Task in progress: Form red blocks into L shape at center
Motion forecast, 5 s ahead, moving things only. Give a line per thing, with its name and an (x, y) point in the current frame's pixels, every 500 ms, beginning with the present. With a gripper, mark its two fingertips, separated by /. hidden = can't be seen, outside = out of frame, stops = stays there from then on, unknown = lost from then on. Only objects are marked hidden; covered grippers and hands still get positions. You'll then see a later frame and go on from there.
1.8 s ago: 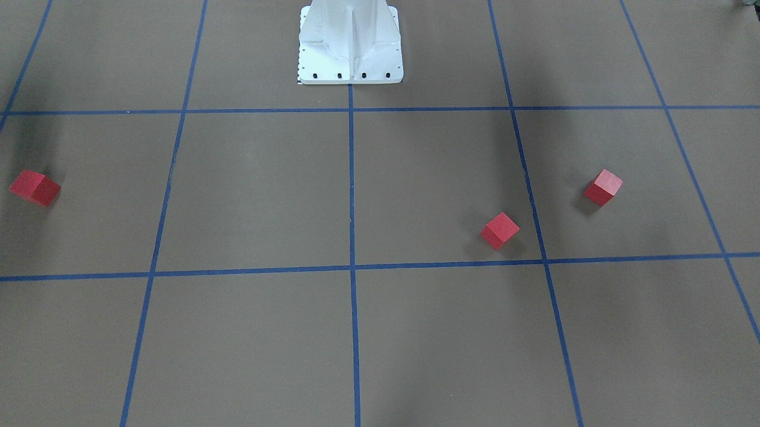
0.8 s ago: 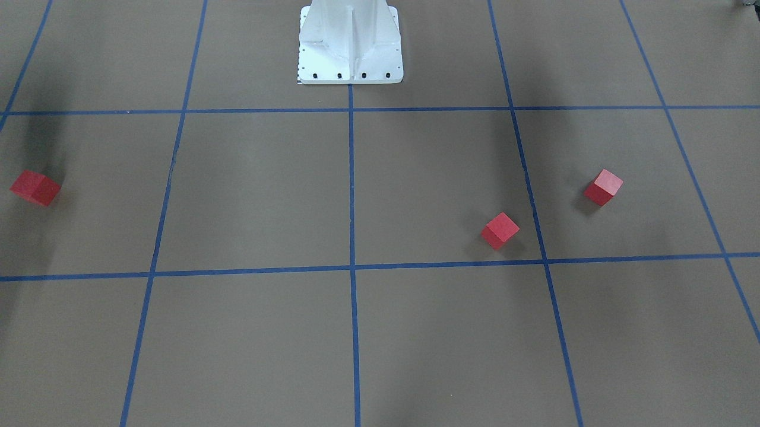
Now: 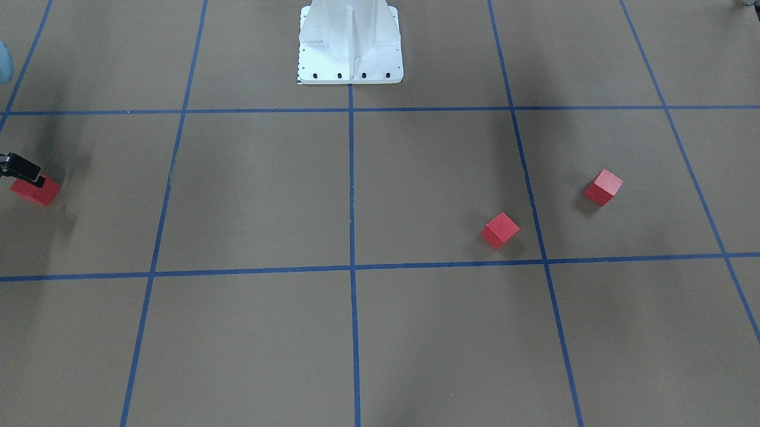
red block: (36, 189) (48, 194) (60, 199) (116, 206) (226, 215) (299, 218) (330, 214) (354, 211) stops
robot's left gripper: outside outside outside outside outside/(744, 128) outside/(739, 129) outside/(739, 129) outside/(738, 129) outside/(738, 129) outside/(736, 132) (699, 160)/(666, 164)
robot's right gripper: (40, 183)/outside (51, 185)/(12, 179) (56, 187)/(33, 185) (130, 204)/(105, 204) (254, 207)/(230, 208) (328, 220)/(304, 220) (358, 212)/(335, 212) (365, 209)/(342, 209) (368, 209)/(344, 209) (374, 207)/(334, 210) (327, 218)/(284, 219)

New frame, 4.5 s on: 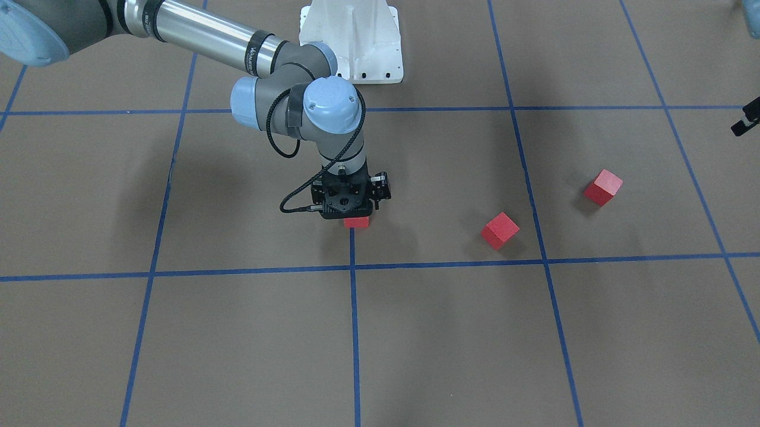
red block: (500, 230) (500, 230) (500, 230) (500, 230) (501, 231) (502, 231) (497, 232) (480, 234) (444, 238) (398, 242) (370, 238)
robot's left gripper: outside/(734, 134) (692, 162)/(659, 166) (599, 194)/(564, 202) (543, 207)/(510, 221) (514, 218)/(482, 234) (521, 222)/(489, 239) (516, 222)/(488, 238) (493, 228)/(475, 238) (441, 246)/(419, 252) (402, 258)/(378, 258) (377, 244)/(352, 243)
robot's right gripper: (373, 208)/(333, 210) (322, 219)/(278, 219) (238, 227)/(193, 226) (223, 228)/(179, 226) (222, 228)/(177, 226) (222, 228)/(177, 227) (222, 227)/(178, 226) (221, 228)/(177, 227) (183, 230)/(137, 227) (165, 231)/(119, 229) (167, 231)/(121, 228)

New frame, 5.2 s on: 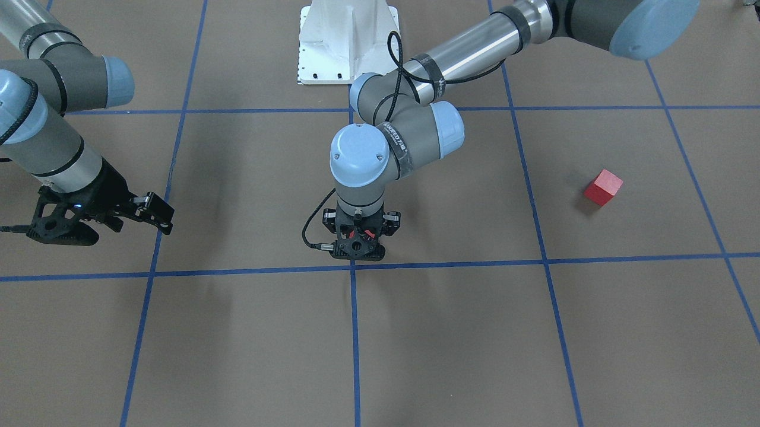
robot's left gripper: (373, 240)/(349, 238) (370, 236)/(346, 234) (369, 235)/(345, 233) (368, 234)/(345, 233) (368, 233)/(344, 232) (367, 231)/(343, 231) (373, 229)/(336, 228) (376, 229)/(332, 228) (470, 198)/(424, 195) (614, 171)/(570, 171) (629, 156)/(598, 173)

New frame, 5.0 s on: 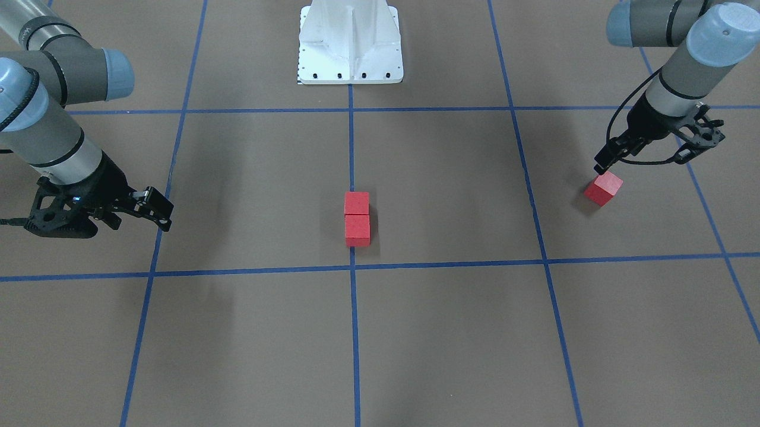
red block: (603, 186) (603, 186) (603, 186) (603, 186) (600, 188) (575, 195) (524, 210) (472, 224) (430, 233) (403, 230) (397, 229)
robot's left gripper: (629, 157)/(597, 173) (627, 159)/(603, 177) (619, 172)/(598, 193) (618, 177)/(598, 199) (614, 178)/(595, 199) (597, 186)/(585, 200) (559, 199)/(552, 218) (481, 218)/(478, 240) (422, 225)/(420, 249) (402, 221)/(401, 244) (395, 220)/(395, 243)

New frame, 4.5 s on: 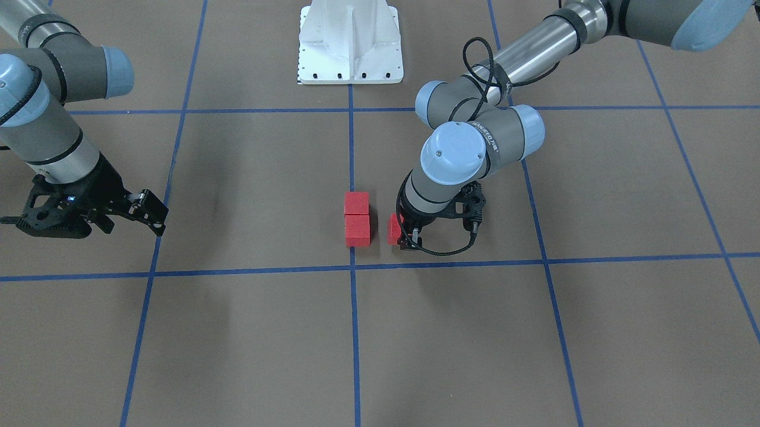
red block: (401, 230) (397, 229) (392, 228) (388, 227) stops
robot's left gripper: (402, 221)/(401, 244) (394, 219)/(395, 243) (389, 217)/(390, 241) (387, 217)/(388, 241) stops

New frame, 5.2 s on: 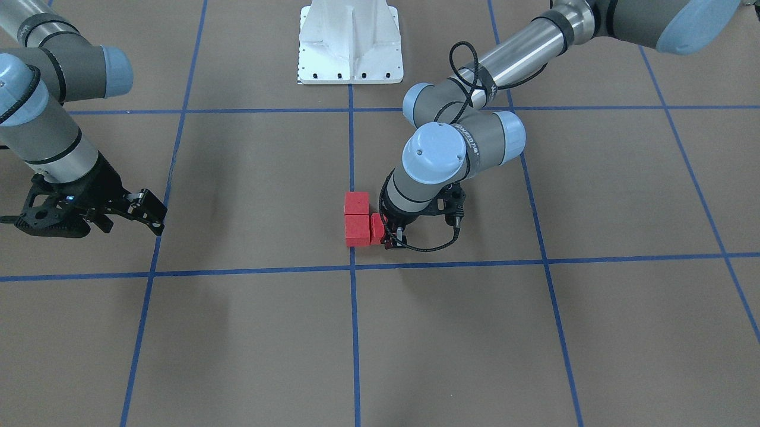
robot's left gripper: (382, 219)/(383, 243) (380, 209)/(382, 248) (381, 204)/(382, 245) (441, 182)/(434, 221) (575, 153)/(555, 175) (720, 150)/(687, 157) outside outside outside outside outside
robot's right gripper: (160, 231)/(113, 229) (160, 231)/(113, 229) (160, 231)/(113, 229) (159, 231)/(111, 229) (117, 239)/(67, 236) (3, 226)/outside outside outside outside outside outside

